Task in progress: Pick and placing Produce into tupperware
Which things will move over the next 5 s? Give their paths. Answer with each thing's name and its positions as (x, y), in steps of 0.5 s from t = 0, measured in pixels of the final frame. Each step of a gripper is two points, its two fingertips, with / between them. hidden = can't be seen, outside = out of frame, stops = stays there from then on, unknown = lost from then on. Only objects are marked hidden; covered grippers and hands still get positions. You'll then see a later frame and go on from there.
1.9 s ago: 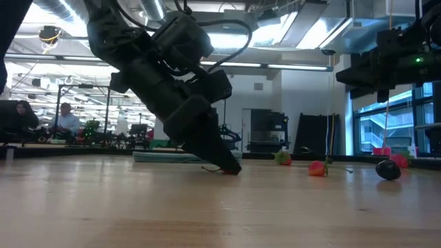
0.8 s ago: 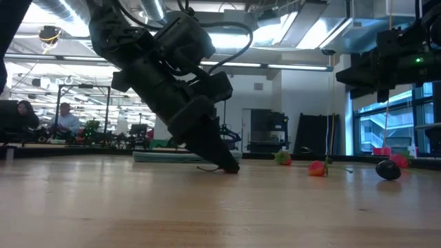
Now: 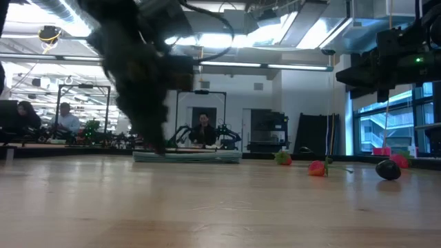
robot's left gripper: (163, 152)/(162, 151) outside outside outside outside outside (230, 14)/(230, 4) (269, 97)/(274, 80) (286, 120)/(298, 105) (318, 118)/(327, 113) (317, 134)/(326, 132)

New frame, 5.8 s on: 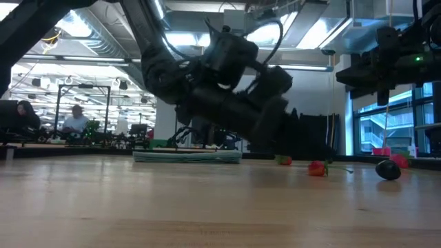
red cherry with stem: (317, 169) (317, 169) (318, 169) (306, 163) hidden hidden hidden hidden hidden hidden hidden
robot's left gripper: (325, 155)/(335, 156) (330, 171)/(341, 171) (329, 175)/(335, 175) (327, 173)/(334, 172) (233, 125)/(230, 122) (68, 54)/(60, 43) outside outside outside (139, 33)/(140, 29) (236, 45)/(237, 42)

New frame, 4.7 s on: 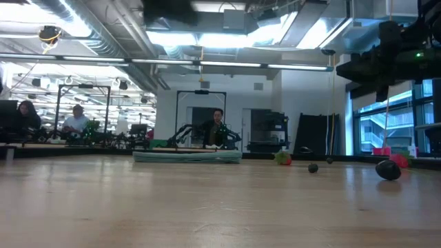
robot's left gripper: (198, 23)/(199, 21) (259, 66)/(261, 62) (280, 113)/(288, 105) (292, 98)/(300, 92) (308, 107)/(314, 104) (310, 126)/(315, 123) (310, 130)/(320, 124) (310, 129)/(320, 125) (322, 153)/(334, 151) (316, 172)/(329, 173) (314, 181)/(325, 181)

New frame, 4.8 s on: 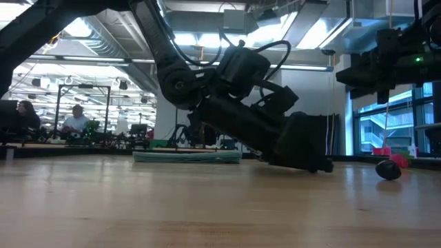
robot's left gripper: (316, 177)/(328, 178) (314, 185)/(323, 186) (310, 188)/(320, 190) (311, 189)/(315, 190) (305, 172)/(308, 173) (185, 95)/(185, 94) outside outside outside outside (176, 50)/(174, 31)

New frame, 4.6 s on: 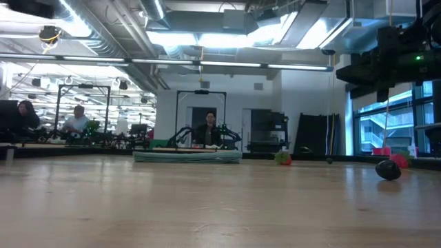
dark oval grape: (388, 170) (388, 170) (388, 170) (388, 170) (388, 170) (388, 170) (388, 170) (388, 170) (386, 170) (368, 167) hidden
robot's left gripper: outside (216, 47)/(216, 28) (315, 53)/(322, 30) (367, 87)/(379, 69) (373, 141)/(391, 136) (373, 135)/(393, 131) (400, 153)/(426, 149) (394, 178)/(419, 176) (391, 190)/(402, 192) (369, 180)/(378, 181) (215, 100)/(213, 97)

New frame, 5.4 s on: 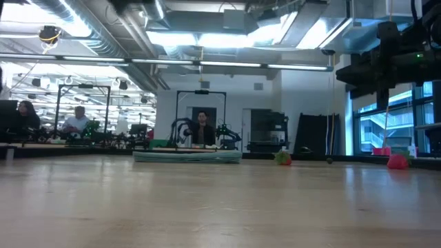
robot's left gripper: (119, 15)/(112, 3) outside outside outside outside outside outside (134, 12)/(136, 4) (122, 40)/(123, 33) (119, 56)/(119, 51) (118, 60)/(118, 58)
robot's right gripper: (336, 76)/(336, 80) (336, 74)/(336, 78) (336, 72)/(336, 77) (336, 71)/(336, 76) (337, 71)/(336, 76) (337, 69)/(336, 74) (336, 69)/(336, 73) (336, 73)/(337, 76) (336, 73)/(337, 76) (336, 74)/(337, 77) (339, 47)/(338, 51)

